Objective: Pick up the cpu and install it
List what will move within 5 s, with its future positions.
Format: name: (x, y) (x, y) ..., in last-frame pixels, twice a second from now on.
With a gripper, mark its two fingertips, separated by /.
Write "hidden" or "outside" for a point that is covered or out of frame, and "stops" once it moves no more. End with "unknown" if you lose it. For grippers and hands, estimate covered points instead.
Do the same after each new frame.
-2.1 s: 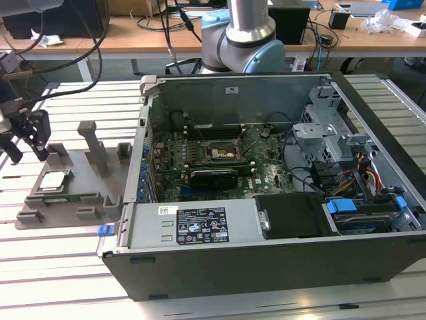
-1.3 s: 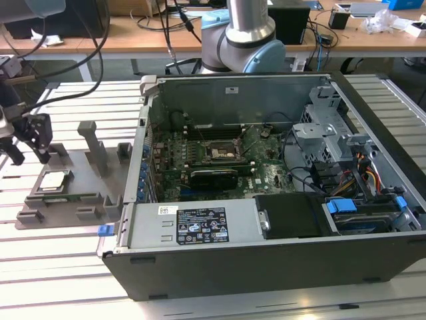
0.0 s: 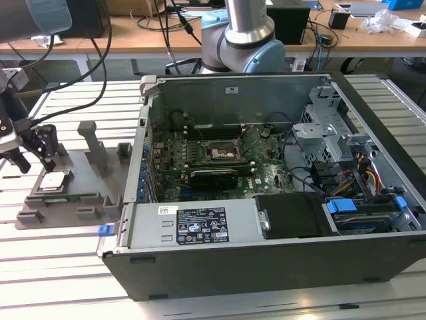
gripper: (53, 168)/(31, 168) (54, 169)/(32, 169) (55, 169)/(32, 170) (55, 171)/(33, 172) (56, 172)/(34, 173) (58, 171)/(36, 172) (60, 172)/(38, 173) (62, 173)/(40, 174) stops

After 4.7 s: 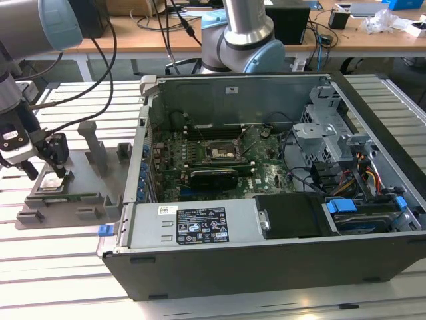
silver square CPU: (53, 181) (53, 181) (53, 181) (53, 181) (52, 180) (52, 180) (52, 179) (49, 175) (46, 169) (44, 164) (42, 160)
gripper: (64, 173)/(39, 175) (65, 175)/(40, 177) (67, 178)/(43, 180) (68, 179)/(44, 181) (67, 180)/(46, 181) (67, 180)/(46, 181) (66, 178)/(44, 179) (63, 174)/(42, 176) (62, 168)/(40, 170) (59, 163)/(37, 164) (55, 153)/(32, 155)

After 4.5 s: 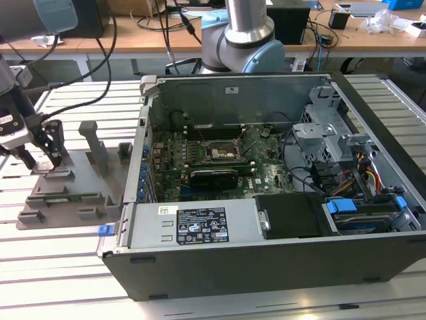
silver square CPU: (44, 164) (42, 160) (39, 155) (37, 151) (35, 147) (33, 144) (31, 142) (28, 137) (24, 131) (21, 126) (17, 119)
gripper: (59, 163)/(37, 164) (55, 153)/(32, 155) (54, 150)/(30, 152) (52, 148)/(29, 149) (51, 145)/(28, 147) (49, 142)/(25, 144) (47, 139)/(23, 141) (45, 135)/(21, 137) (41, 129)/(16, 131) (39, 124)/(13, 126) (34, 117)/(8, 119)

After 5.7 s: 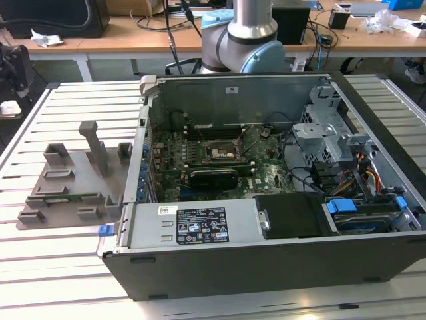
silver square CPU: (9, 109) (5, 102) (3, 99) hidden hidden hidden hidden hidden hidden hidden hidden
gripper: (29, 109)/(2, 111) (24, 100)/outside (21, 94)/outside (17, 88)/outside (13, 82)/outside (8, 73)/outside (5, 67)/outside (0, 60)/outside outside (3, 55)/outside (15, 56)/outside

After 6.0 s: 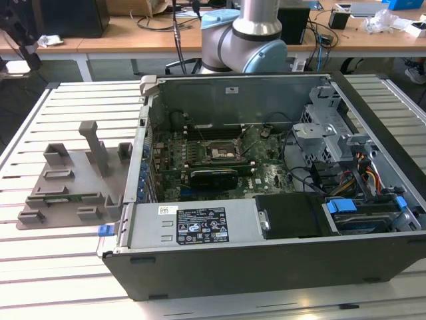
silver square CPU: (17, 68) (29, 69) (40, 69) (51, 69) (64, 69) (79, 69) (87, 69) (95, 69) (101, 69) (108, 69) (116, 69)
gripper: (39, 67)/(8, 68) (48, 69)/(17, 70) (61, 69)/(31, 70) (73, 69)/(43, 70) (85, 69)/(55, 71) (100, 69)/(70, 70) (107, 69)/(78, 70) (116, 69)/(87, 70) (122, 69)/(93, 70) (128, 69)/(99, 71) (135, 69)/(106, 71)

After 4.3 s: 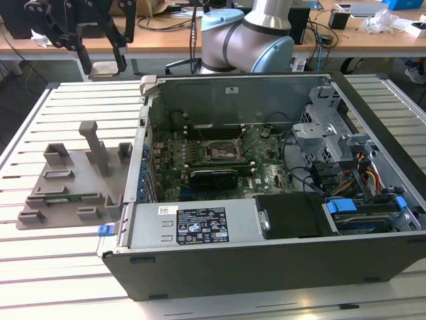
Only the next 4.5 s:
silver square CPU: (104, 69) (113, 69) (121, 69) (128, 69) (138, 76) (150, 86) (163, 93) (172, 99) (178, 104) (183, 108)
gripper: (125, 69)/(96, 71) (132, 69)/(103, 71) (140, 69)/(112, 71) (149, 70)/(120, 72) (155, 77)/(127, 78) (168, 87)/(141, 88) (178, 93)/(152, 94) (189, 100)/(164, 102) (195, 106)/(170, 107) (199, 109)/(175, 111)

